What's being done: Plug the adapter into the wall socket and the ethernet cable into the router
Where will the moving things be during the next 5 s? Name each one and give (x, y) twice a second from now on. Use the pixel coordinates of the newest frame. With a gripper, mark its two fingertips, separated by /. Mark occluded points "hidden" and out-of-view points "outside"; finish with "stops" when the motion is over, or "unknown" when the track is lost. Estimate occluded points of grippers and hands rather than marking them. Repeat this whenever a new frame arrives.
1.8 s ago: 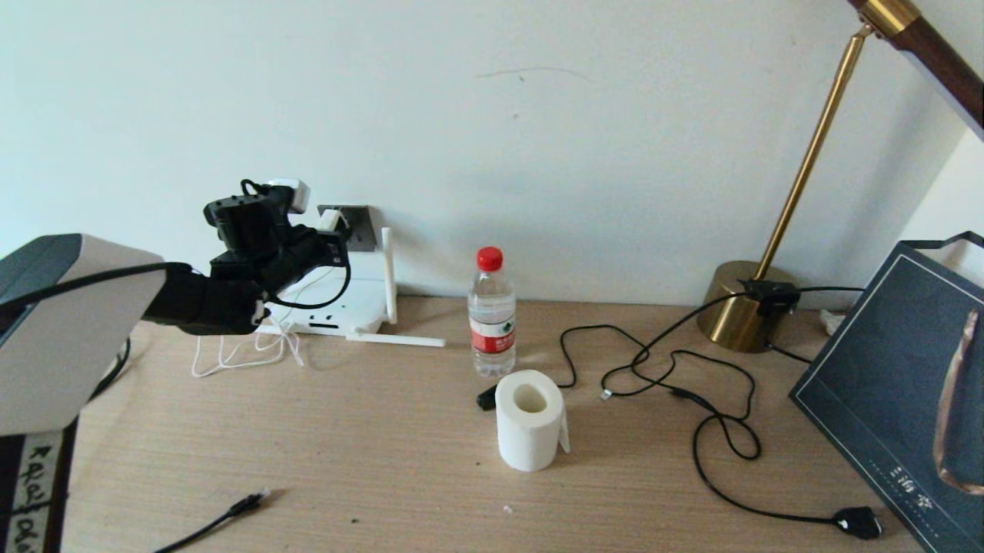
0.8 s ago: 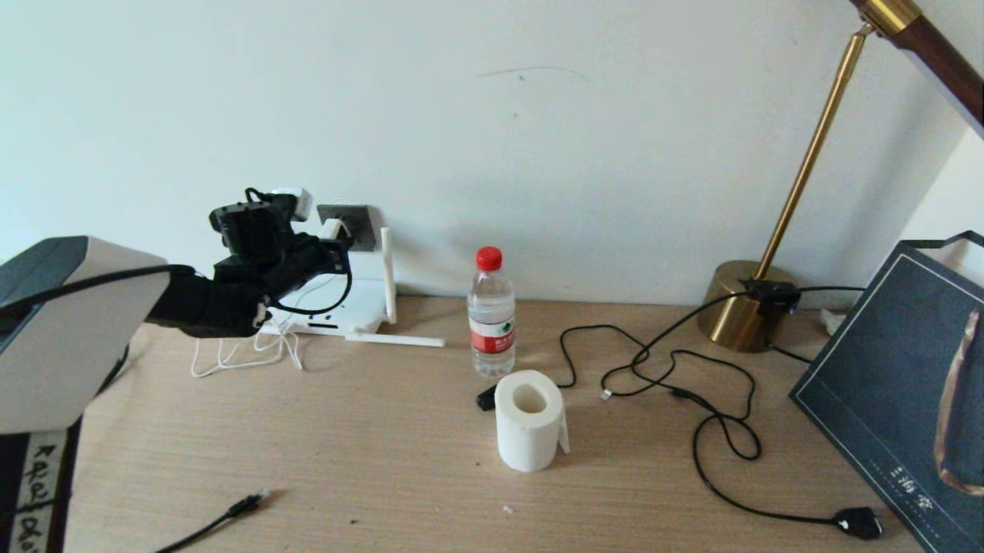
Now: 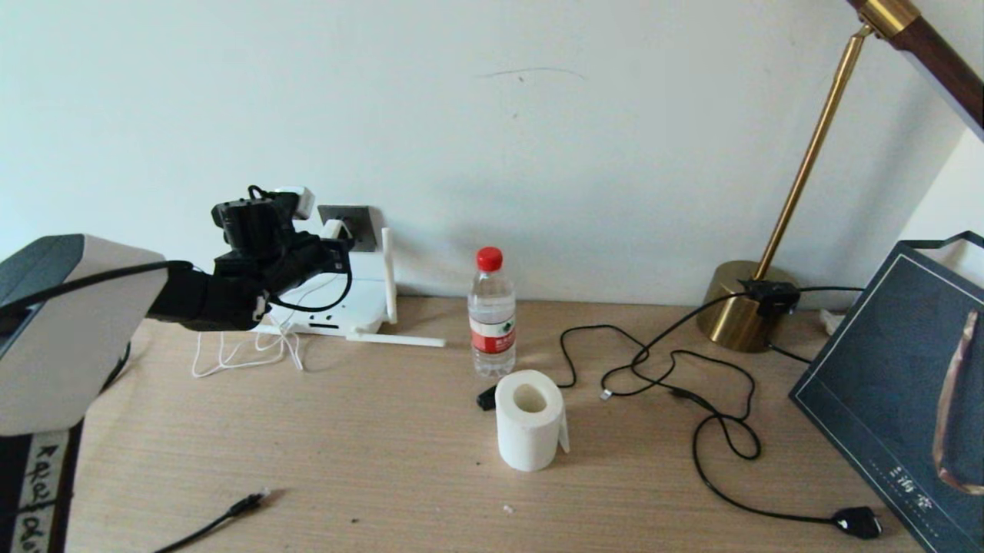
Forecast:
white power adapter: (335, 237) (335, 237) (335, 237) (334, 232) (331, 225) (330, 256) (295, 347) (270, 410) (275, 428) (287, 429) (301, 429)
black robot gripper: (327, 235)/(354, 241) (328, 237)/(354, 243) (329, 237)/(355, 243) (328, 230)/(354, 236) (326, 222)/(353, 228) (327, 250)/(353, 259) (302, 338)/(319, 359) (281, 400)/(292, 428) (285, 414)/(295, 444) (296, 412)/(306, 442) (302, 409)/(319, 440)

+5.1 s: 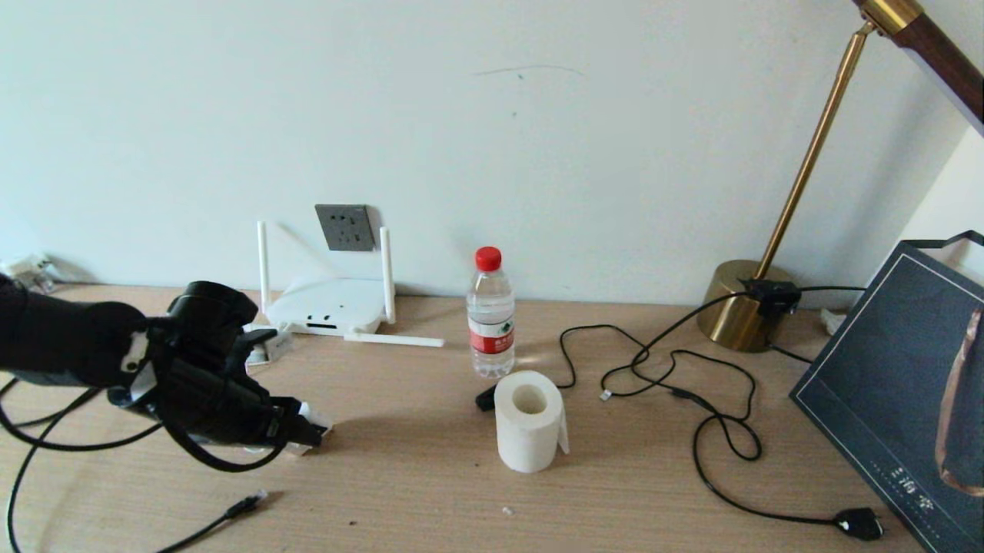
black robot gripper: (303, 409)/(321, 439) (299, 409)/(321, 438) (289, 402)/(326, 458) (286, 397)/(312, 462) (288, 393)/(304, 463) (299, 393)/(313, 461) (306, 390)/(318, 456) (316, 389)/(328, 453) (317, 406)/(323, 438) stops

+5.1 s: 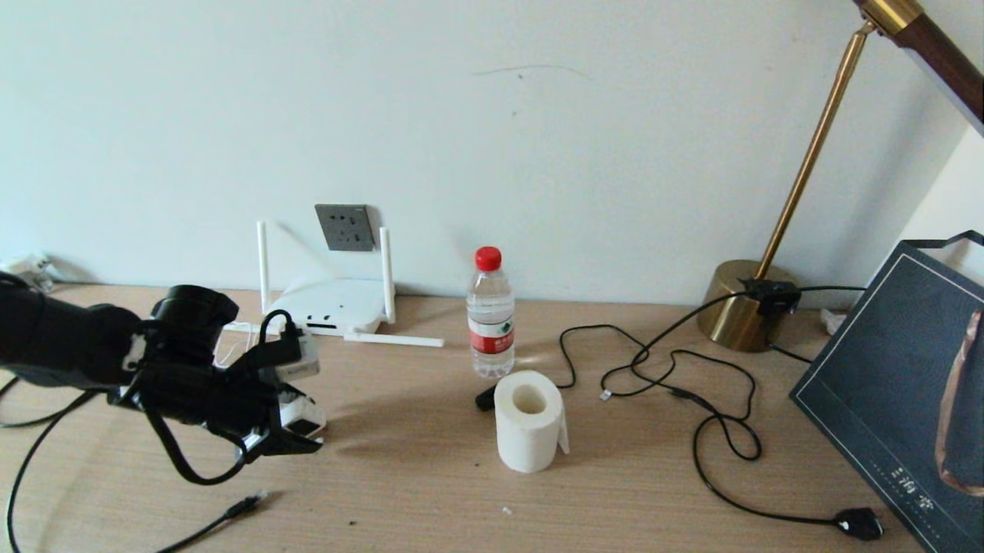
white power adapter: (298, 421) (298, 421) (298, 421) (298, 421) (300, 409) (301, 397) (288, 338) (297, 278) (311, 262) (323, 254) (320, 247)
black robot gripper: (314, 399)/(323, 445) (309, 394)/(320, 451) (303, 393)/(315, 456) (301, 395)/(314, 450) (304, 389)/(318, 429) (307, 384)/(323, 407) (289, 328)/(311, 335) (291, 274)/(316, 270) (303, 260)/(327, 255) (313, 255)/(338, 250) (309, 249)/(335, 244)

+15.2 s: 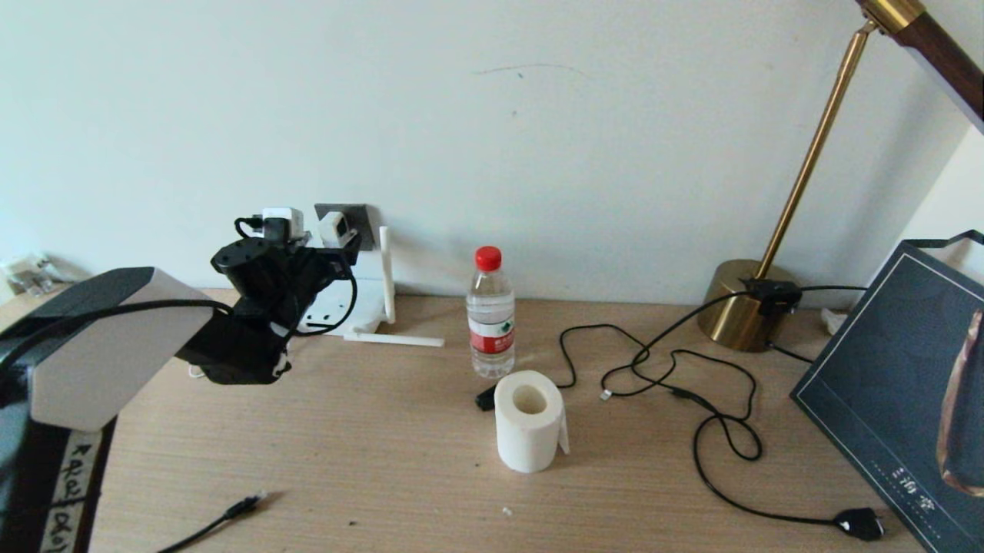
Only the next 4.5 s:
black robot gripper: (311, 233)/(361, 235) (289, 238)/(350, 241) (206, 177)/(291, 207) (64, 492)/(150, 517) outside outside (169, 518)/(189, 551) (213, 475)/(233, 551) (235, 473)/(235, 551) (231, 479)/(221, 551)

